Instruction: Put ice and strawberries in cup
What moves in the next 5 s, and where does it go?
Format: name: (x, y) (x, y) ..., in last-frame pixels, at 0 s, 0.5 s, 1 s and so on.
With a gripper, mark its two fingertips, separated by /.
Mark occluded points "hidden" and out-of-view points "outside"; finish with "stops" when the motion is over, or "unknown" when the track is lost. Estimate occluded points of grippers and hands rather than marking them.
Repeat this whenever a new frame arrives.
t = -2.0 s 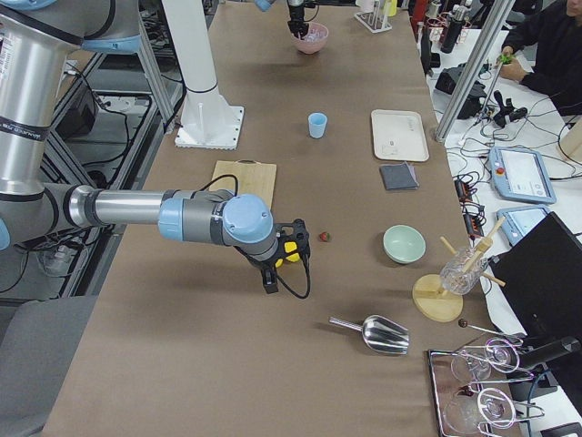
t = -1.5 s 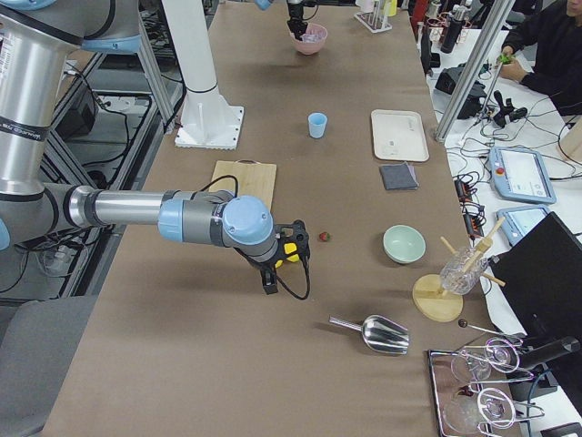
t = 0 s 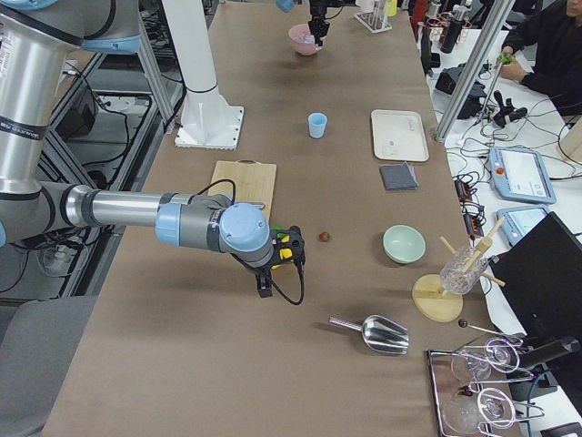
red strawberry: (325, 237) (325, 237) (325, 237) (325, 237) (325, 237) (325, 237) (325, 237) (325, 237) (324, 235) (324, 229) (322, 190)
clear ice cube: (318, 46) (319, 73) (320, 98) (318, 108) (316, 114) hidden hidden hidden hidden hidden hidden
robot's left gripper: (317, 48)/(319, 49) (322, 73)/(325, 74) (318, 100)/(321, 101) (314, 113)/(316, 115) (311, 113)/(318, 118) (317, 93)/(326, 99) (323, 73)/(329, 79) (324, 69)/(330, 76) (324, 69)/(330, 76) (327, 66)/(332, 73) (340, 49)/(342, 57)
robot's right gripper: (263, 254)/(268, 287) (277, 247)/(282, 279) (300, 230)/(305, 259) (312, 210)/(317, 237) (318, 201)/(322, 226) (326, 215)/(332, 238) (329, 224)/(334, 246) (326, 227)/(332, 247) (324, 229)/(328, 245) (325, 226)/(327, 234) (329, 162)/(330, 170)

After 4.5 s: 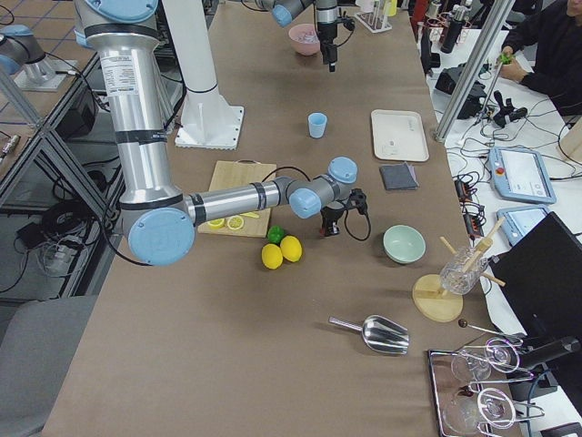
red strawberry: (324, 231) (322, 192) (321, 153) (319, 115) hidden hidden hidden hidden hidden hidden hidden
robot's left gripper: (326, 67)/(331, 74) (339, 50)/(341, 59) (341, 38)/(342, 47) (340, 37)/(341, 46) (340, 37)/(341, 46) (341, 37)/(341, 46) (346, 28)/(345, 37) (352, 6)/(347, 15) outside outside outside
robot's right gripper: (325, 228)/(327, 236) (330, 166)/(331, 174) (322, 124)/(322, 130) (320, 112)/(319, 118) (318, 111)/(317, 117) (322, 106)/(319, 118) (332, 117)/(330, 135) (346, 174)/(350, 197) (334, 235)/(344, 264) (316, 260)/(324, 291) (314, 263)/(321, 295)

